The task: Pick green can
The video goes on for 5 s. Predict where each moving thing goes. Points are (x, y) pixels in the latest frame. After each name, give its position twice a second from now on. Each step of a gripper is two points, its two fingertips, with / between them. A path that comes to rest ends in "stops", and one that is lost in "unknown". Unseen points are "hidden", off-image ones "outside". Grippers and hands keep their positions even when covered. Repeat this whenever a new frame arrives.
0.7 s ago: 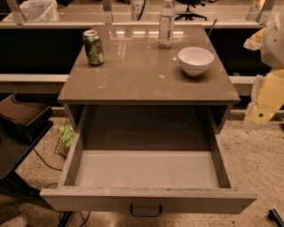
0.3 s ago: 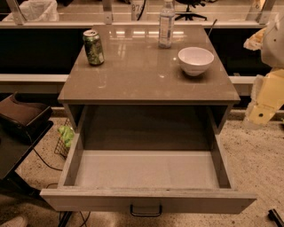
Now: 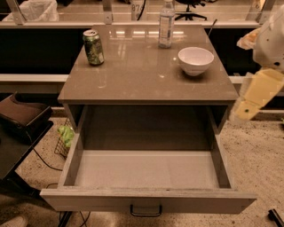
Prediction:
robot gripper with yellow fingers: (237, 120)/(239, 43) (192, 107)/(203, 41) (163, 95)/(179, 34) (148, 88)/(168, 27) (136, 84)/(161, 31) (113, 76)/(144, 37) (91, 67)/(127, 39) (86, 62)/(121, 36) (82, 55)/(112, 31) (80, 45)/(99, 27) (81, 39)/(93, 27)

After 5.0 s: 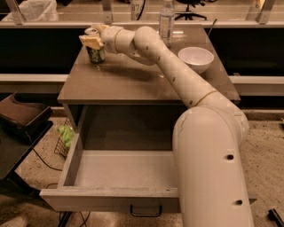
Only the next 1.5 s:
green soda can: (95, 45) (93, 46) (90, 38) (87, 30)
robot gripper with yellow fingers: (81, 39)/(93, 27) (80, 39)/(91, 28) (77, 31)/(87, 19) (73, 23)/(83, 9)

